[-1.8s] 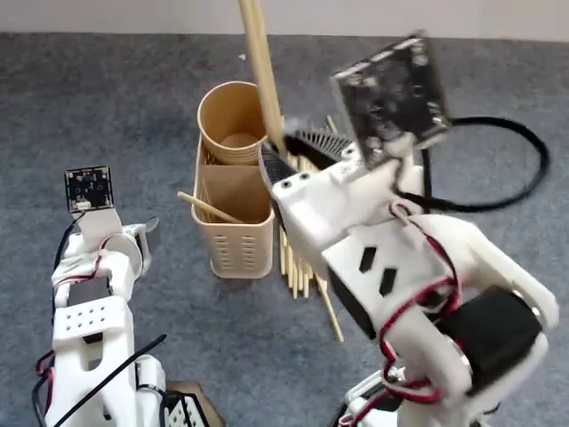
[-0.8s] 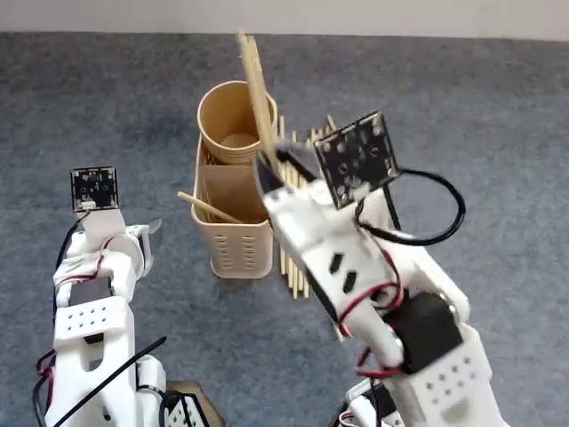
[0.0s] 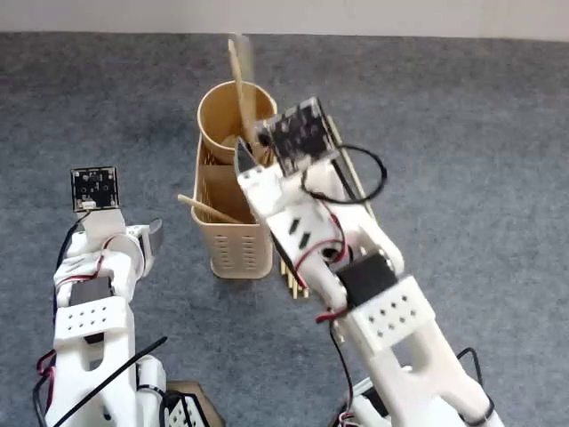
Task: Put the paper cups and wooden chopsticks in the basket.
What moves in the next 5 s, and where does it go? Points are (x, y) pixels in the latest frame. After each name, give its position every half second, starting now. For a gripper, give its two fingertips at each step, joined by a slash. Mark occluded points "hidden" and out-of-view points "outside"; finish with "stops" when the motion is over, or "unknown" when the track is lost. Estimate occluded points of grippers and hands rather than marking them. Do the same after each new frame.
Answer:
wooden chopstick: (248, 135) (259, 170) (264, 184) stops
wooden chopstick: (252, 135) (232, 197) (224, 222) stops
wooden chopstick: (355, 175) (355, 175) (355, 175) (354, 175) (354, 175) (350, 177) (366, 144) (367, 111) (305, 113) (242, 114) (267, 133)
right gripper: (238, 138)/(260, 133) (318, 146)/(349, 140) (347, 160)/(381, 153) (343, 178)/(375, 170) (338, 196)/(369, 187) (352, 203)/(362, 199) (367, 174)/(377, 173) (359, 120)/(374, 122) (298, 127)/(313, 126) (236, 133)/(252, 130) (243, 156)/(290, 127)

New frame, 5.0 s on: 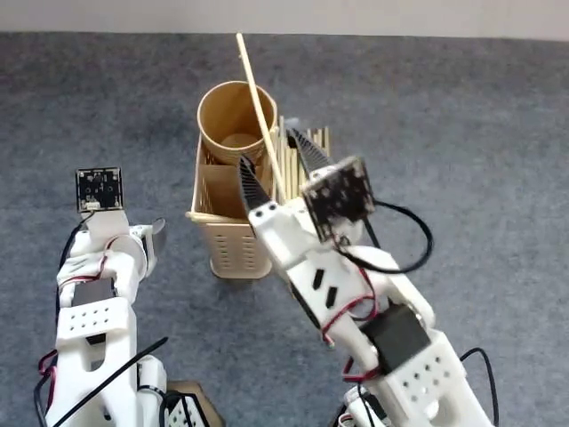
wooden chopstick: (267, 133) (267, 133) (258, 133) (258, 156) (309, 138) (346, 182) (349, 234) (345, 235) stops
wooden chopstick: (330, 192) (330, 192) (330, 192) (330, 192) (330, 192) (330, 192) (329, 192) (328, 192) (327, 192) (336, 177) (330, 140)
right gripper: (243, 156)/(290, 127) (253, 169)/(295, 142) (262, 152)/(276, 148) (264, 173)/(276, 166) (307, 150)/(324, 144) (341, 183)/(357, 180) (340, 223)/(352, 220) (333, 225)/(346, 221) (326, 226)/(340, 222) (336, 205)/(346, 202) (335, 176)/(345, 173)

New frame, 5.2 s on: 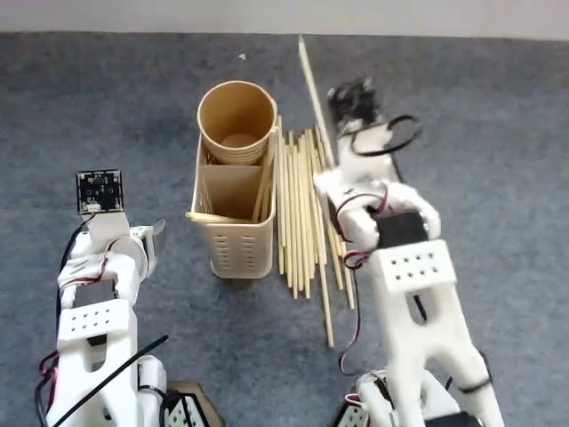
wooden chopstick: (341, 234) (341, 234) (341, 234) (344, 234) (360, 214) (352, 211) (337, 213) (331, 213) stops
wooden chopstick: (322, 125) (327, 203) (329, 207) (332, 199) (347, 157) (312, 130) (265, 108) (248, 120) (250, 155) (253, 189) (253, 196)
wooden chopstick: (328, 189) (328, 189) (328, 189) (331, 189) (349, 170) (315, 143) (267, 116) (251, 124) (255, 157) (259, 189) (260, 196)
left gripper: (156, 223)/(164, 219) (156, 223)/(164, 219) (156, 223)/(164, 219) (156, 223)/(165, 219) (156, 223)/(165, 219) (158, 225)/(166, 220) (161, 226)/(169, 222) (162, 227)/(170, 223) stops
right gripper: (329, 169)/(340, 166) (323, 215)/(343, 209) (325, 218)/(350, 211) (330, 208)/(345, 204) (345, 179)/(356, 177) (308, 149)/(320, 147) (257, 120)/(272, 118) (260, 125)/(279, 122) (299, 152)/(324, 149) (339, 180)/(369, 175) (328, 207)/(361, 200)

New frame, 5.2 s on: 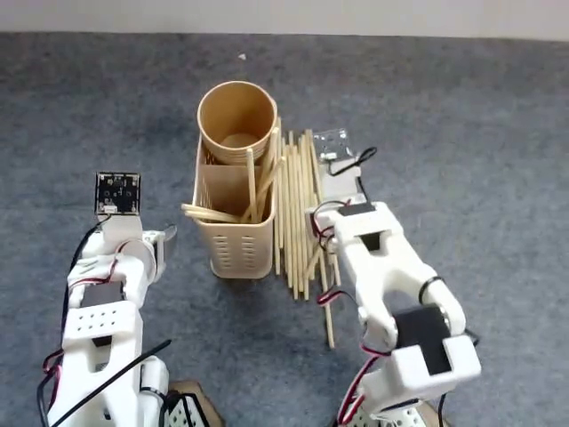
wooden chopstick: (331, 213) (336, 157) (342, 100) (298, 93) (241, 99) (289, 169) (247, 245) (217, 272) stops
wooden chopstick: (253, 196) (253, 196) (253, 196) (253, 196) (253, 196) (260, 196) (264, 194) stops
wooden chopstick: (326, 215) (337, 171) (347, 126) (308, 124) (255, 133) (232, 160) (228, 187) (218, 228) stops
wooden chopstick: (323, 268) (323, 268) (324, 268) (324, 268) (324, 268) (324, 268) (324, 268) (324, 268) (324, 268) (325, 267) (332, 253)
right gripper: (318, 218)/(352, 209) (330, 184)/(355, 178) (342, 149)/(357, 147) (303, 151)/(318, 148) (253, 162)/(269, 157) (229, 178)/(243, 173) (241, 183)/(263, 167) (271, 206)/(302, 181) (305, 239)/(335, 223) (315, 236)/(340, 225) (321, 218)/(336, 212)

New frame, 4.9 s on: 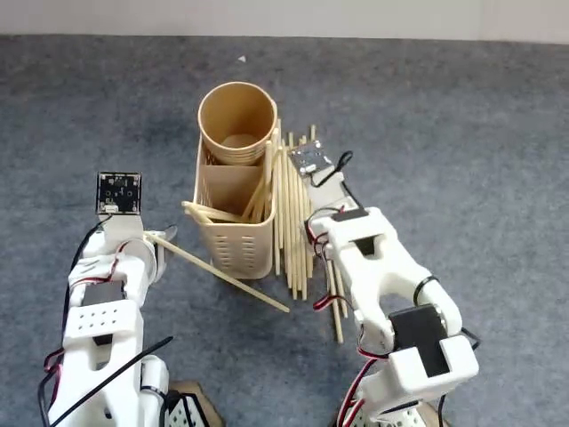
wooden chopstick: (217, 272) (217, 272) (217, 272) (217, 272) (217, 272) (205, 307) (202, 321) (202, 323) (203, 317) (195, 294) (186, 231)
wooden chopstick: (328, 265) (349, 205) (290, 98) (248, 99) (247, 126) (241, 179) (227, 195) (223, 196) stops
left gripper: (167, 229)/(176, 226) (167, 229)/(175, 226) (167, 229)/(175, 226) (167, 229)/(175, 226) (167, 229)/(175, 226) (96, 209)/(117, 205) (122, 279)/(131, 307) (149, 310)/(154, 341) (163, 317)/(166, 330) (143, 308)/(146, 315) (147, 249)/(154, 254)
right gripper: (317, 227)/(333, 221) (339, 182)/(351, 179) (271, 43)/(287, 36) (232, 35)/(250, 33) (239, 110)/(256, 104) (260, 136)/(296, 111) (327, 207)/(371, 193) (346, 237)/(389, 226) (347, 240)/(389, 230) (346, 243)/(388, 232) (345, 246)/(386, 235)

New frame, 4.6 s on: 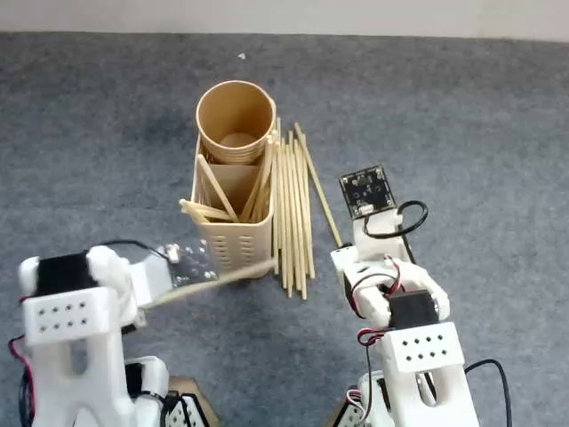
wooden chopstick: (193, 289) (184, 217) (175, 145) (194, 119) (231, 125) (293, 125) (304, 130) (313, 136) (313, 137) (314, 138) (312, 127)
left gripper: (138, 305)/(140, 312) (149, 234)/(158, 240) (161, 164)/(175, 168) (177, 133)/(201, 136) (195, 129)/(232, 132) (189, 124)/(227, 132) (116, 147)/(147, 144) (84, 191)/(99, 186) (95, 199)/(108, 194) (106, 206)/(116, 202) (113, 210)/(121, 207)
right gripper: (346, 244)/(388, 233) (345, 247)/(386, 236) (344, 250)/(385, 239) (343, 251)/(384, 240) (343, 251)/(384, 240) (343, 251)/(384, 240) (340, 231)/(380, 220) (333, 197)/(367, 188) (325, 189)/(352, 182) (318, 181)/(336, 176) (310, 159)/(325, 155)

